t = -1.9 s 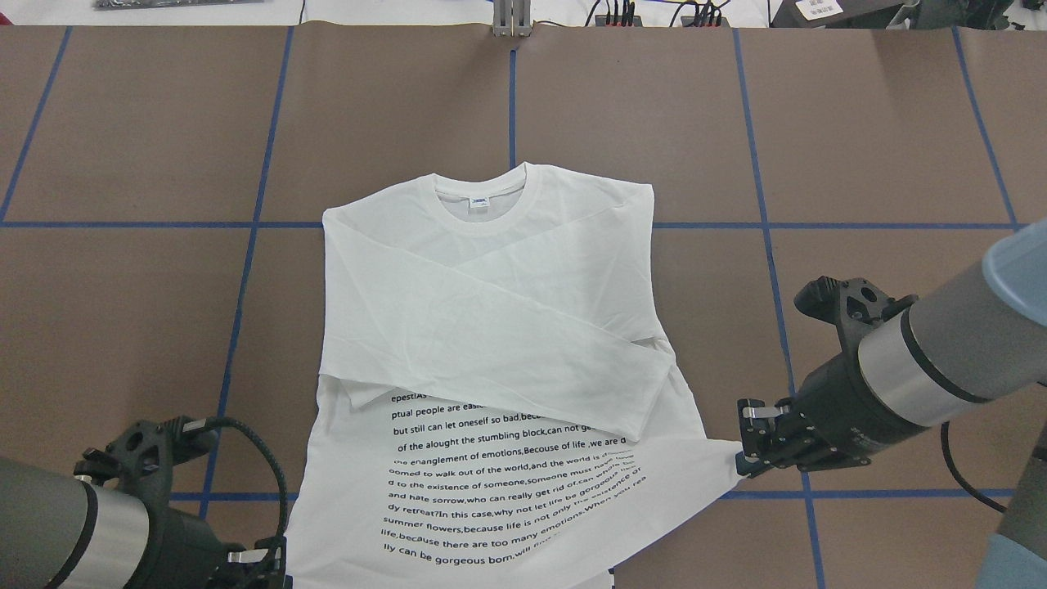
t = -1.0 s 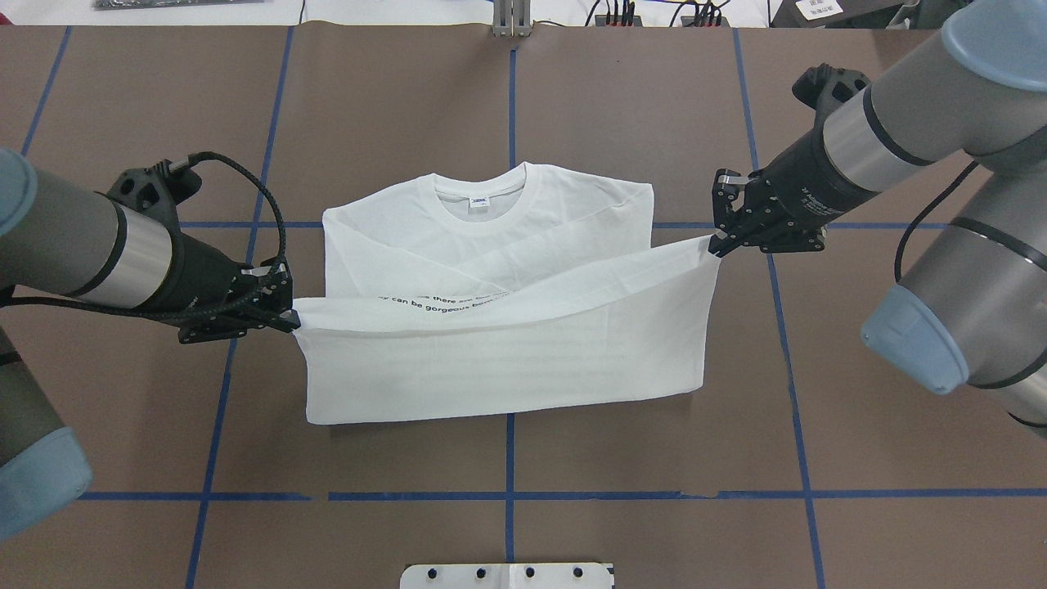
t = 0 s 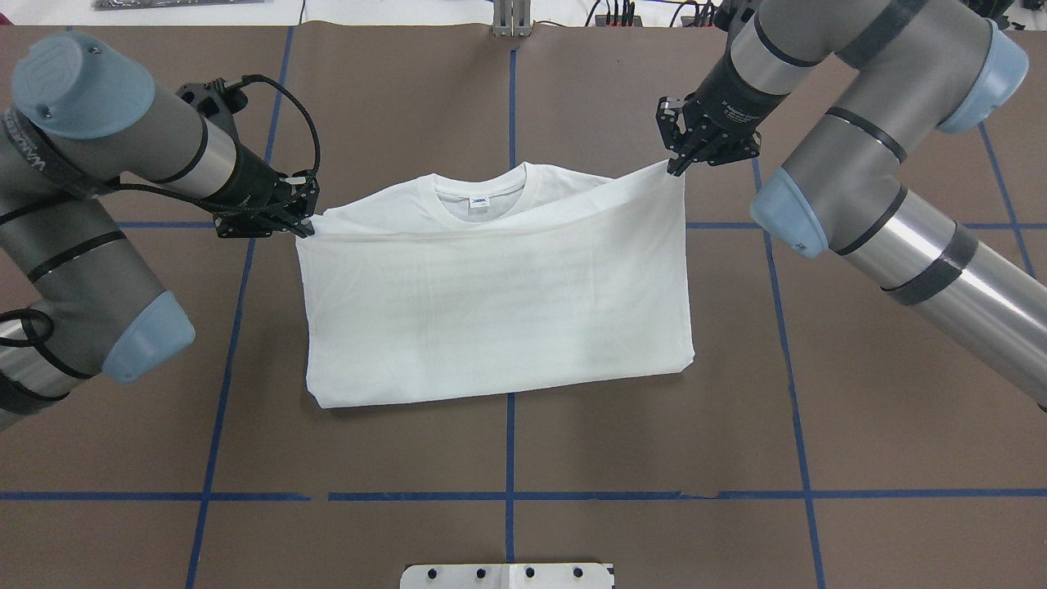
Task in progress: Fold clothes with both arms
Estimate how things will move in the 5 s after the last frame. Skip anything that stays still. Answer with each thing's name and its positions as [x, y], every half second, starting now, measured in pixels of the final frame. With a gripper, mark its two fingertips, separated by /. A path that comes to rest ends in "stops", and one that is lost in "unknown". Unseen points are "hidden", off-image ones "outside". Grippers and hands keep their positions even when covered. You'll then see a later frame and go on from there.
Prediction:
robot's left gripper: [306, 230]/[308, 229] [306, 209]/[307, 209] [311, 206]/[313, 206] [318, 203]/[320, 202] [319, 194]/[322, 192] [295, 179]/[332, 161] [285, 175]/[340, 148] [288, 173]/[343, 144] stops
robot's right gripper: [671, 169]/[672, 170] [662, 157]/[664, 158] [648, 153]/[649, 153] [638, 169]/[640, 169] [634, 177]/[641, 178] [632, 173]/[682, 185] [648, 210]/[703, 222] [630, 251]/[686, 262] [624, 309]/[680, 319] [635, 325]/[689, 335] [643, 337]/[690, 346]

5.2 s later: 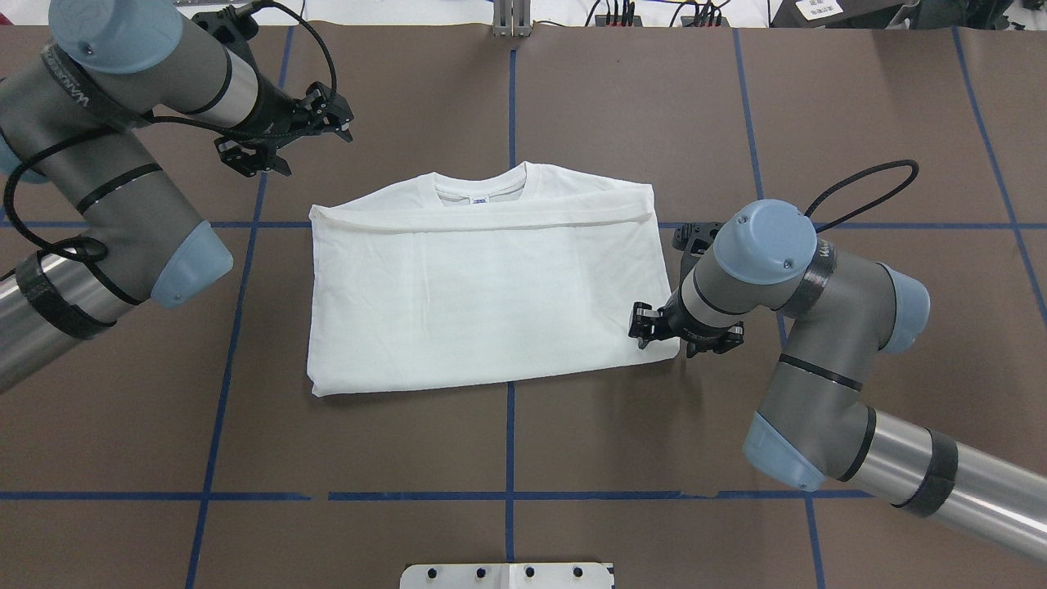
white T-shirt: [492, 283] [492, 283] [503, 287] [575, 316] [617, 363] [660, 411] [681, 445] stops
robot's left gripper: [290, 168]/[346, 138] [290, 169]/[346, 138] [290, 167]/[347, 137] [299, 159]/[356, 128] [300, 157]/[358, 126] [298, 158]/[357, 127] [298, 156]/[358, 125] [299, 156]/[359, 124] [329, 191]/[390, 161] [404, 324]/[463, 290] [439, 427]/[495, 392]
robot's right gripper: [642, 342]/[687, 351] [650, 351]/[675, 355] [693, 360]/[694, 360] [762, 383]/[763, 383] [794, 462]/[796, 462] [824, 576]/[825, 576] outside outside [735, 581]/[804, 587] [703, 416]/[773, 438] [712, 320]/[777, 350]

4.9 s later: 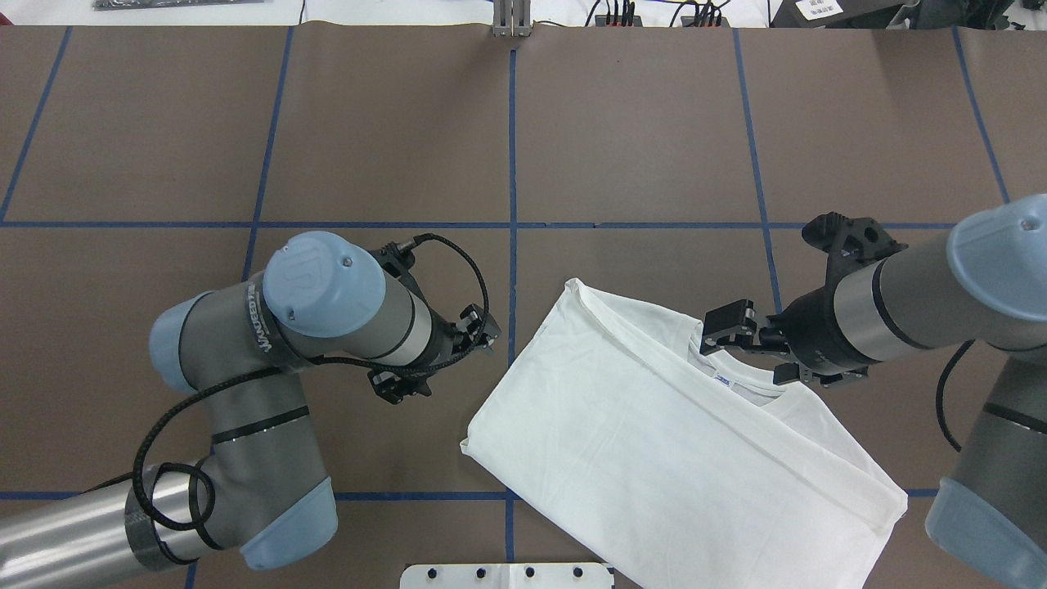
white T-shirt: [682, 452] [682, 452] [682, 452] [682, 452] [682, 452] [682, 452] [685, 451] [685, 444] [632, 407] [578, 356] [544, 318]
robot's left gripper: [436, 411]/[492, 375] [443, 457]/[498, 425] [446, 458]/[498, 429] [455, 456]/[501, 430] [459, 456]/[502, 432] [460, 458]/[501, 435] [484, 451]/[489, 449] [484, 422]/[485, 421] [446, 322]/[447, 322] [401, 240]/[402, 240] [416, 179]/[417, 179]
robot's right gripper: [709, 329]/[775, 357] [714, 312]/[780, 342] [716, 309]/[781, 339] [718, 307]/[783, 337] [721, 305]/[786, 335] [724, 300]/[789, 331] [728, 295]/[792, 327] [731, 290]/[796, 322] [736, 280]/[801, 313] stops

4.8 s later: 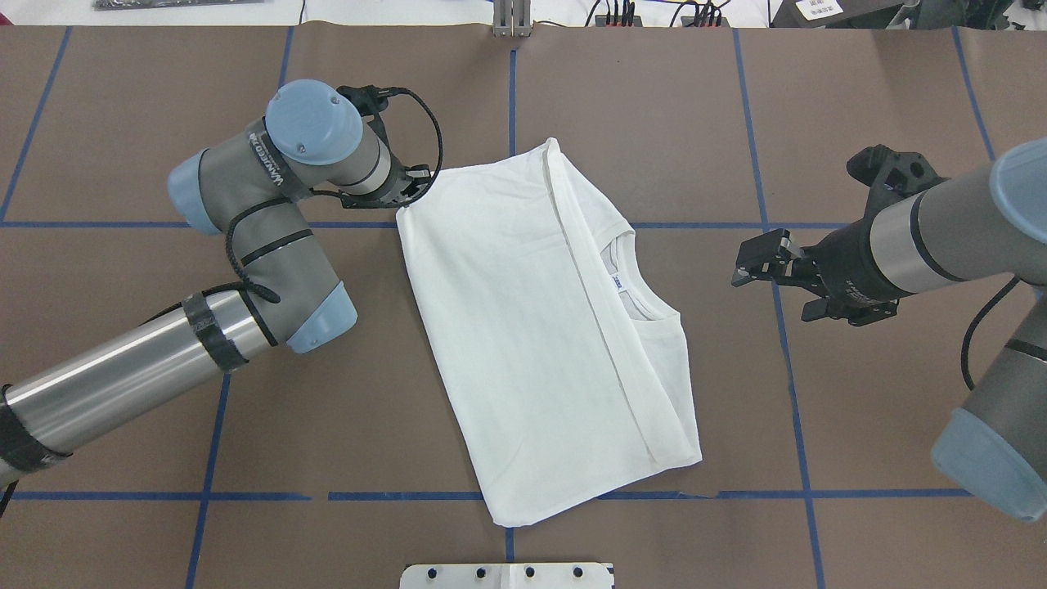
white T-shirt: [550, 329] [538, 306] [527, 283] [519, 267] stops
robot's left gripper: [402, 204]/[403, 204] [428, 159]/[429, 159] [432, 121]/[433, 121] [426, 115]/[434, 113] [400, 95]/[445, 87] [358, 119]/[410, 111] [320, 145]/[377, 137] [300, 171]/[359, 163] [297, 176]/[356, 168] [298, 177]/[357, 169] [305, 186]/[364, 179]
robot's right gripper: [736, 280]/[800, 311] [736, 281]/[800, 313] [734, 283]/[798, 314] [711, 272]/[775, 302] [683, 254]/[747, 274] [653, 233]/[717, 241] [603, 231]/[666, 231] [565, 253]/[624, 249] [558, 271]/[615, 265] [563, 280]/[620, 272] [573, 282]/[629, 273]

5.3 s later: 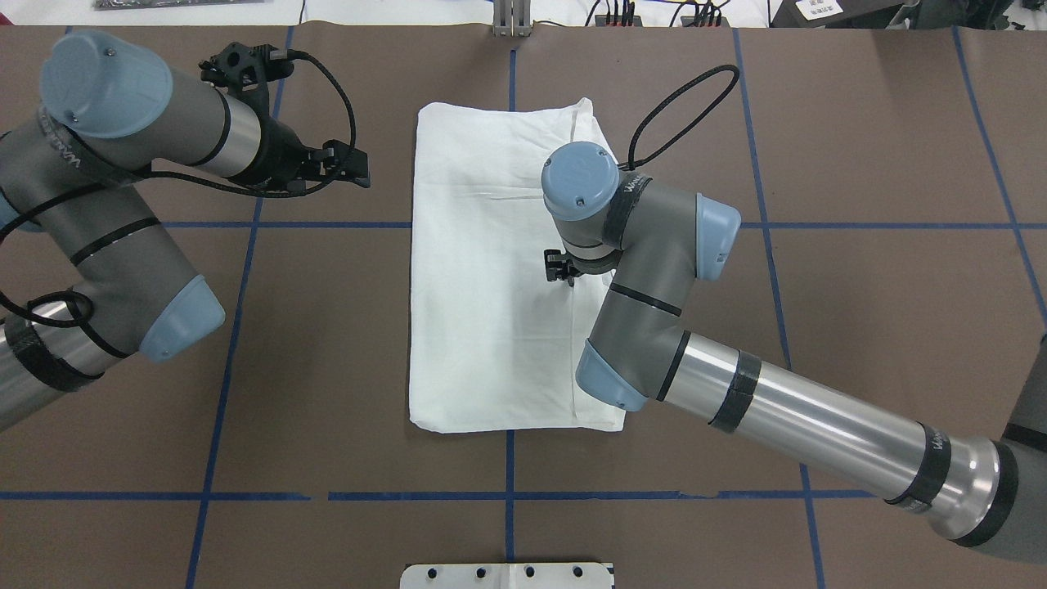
robot's left gripper: [311, 191]/[369, 184] [317, 193]/[376, 186] [326, 199]/[384, 192] [333, 206]/[392, 198] [342, 239]/[400, 227] [381, 356]/[438, 331] [398, 428]/[455, 400] [398, 424]/[450, 399] [413, 419]/[443, 404] [422, 416]/[441, 406] [432, 407]/[434, 406]
robot's right gripper: [580, 279]/[637, 269] [594, 278]/[651, 268] [637, 273]/[694, 260] [660, 274]/[719, 259] [660, 286]/[723, 273] [656, 288]/[723, 282] [652, 293]/[720, 287] [651, 293]/[719, 287] [651, 293]/[719, 287] [651, 294]/[718, 289] [628, 313]/[697, 316]

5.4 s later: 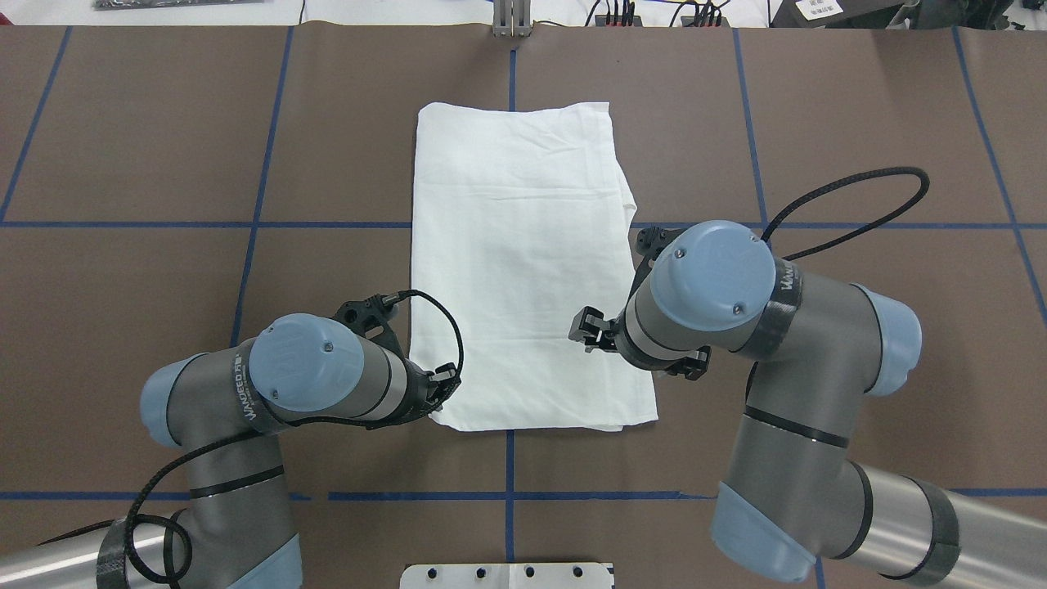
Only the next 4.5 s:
robot's right gripper: [592, 348]/[657, 370] [592, 364]/[650, 398] [591, 381]/[648, 414] [580, 386]/[635, 418] [575, 384]/[629, 417] [587, 387]/[641, 420] [588, 395]/[642, 428] [588, 397]/[642, 430] [592, 403]/[631, 427] [592, 407]/[620, 425]

